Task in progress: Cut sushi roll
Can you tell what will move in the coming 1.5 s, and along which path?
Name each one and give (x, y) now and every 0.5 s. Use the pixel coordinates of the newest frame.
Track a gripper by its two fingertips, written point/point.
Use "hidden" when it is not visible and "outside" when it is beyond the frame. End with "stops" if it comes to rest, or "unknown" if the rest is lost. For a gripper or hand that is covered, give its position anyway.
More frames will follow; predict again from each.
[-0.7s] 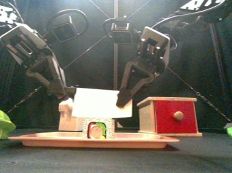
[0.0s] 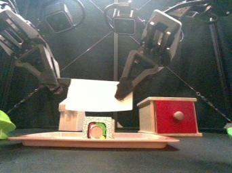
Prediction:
white toy cleaver with black handle: (96, 95) (95, 99) (95, 103) (94, 113)
left gripper: (54, 91)/(60, 91) (51, 96)/(58, 97) (50, 100)/(57, 101) (48, 111)/(55, 111)
right gripper: (118, 99)/(121, 97) (117, 103)/(120, 100) (118, 107)/(120, 104) (118, 117)/(120, 114)

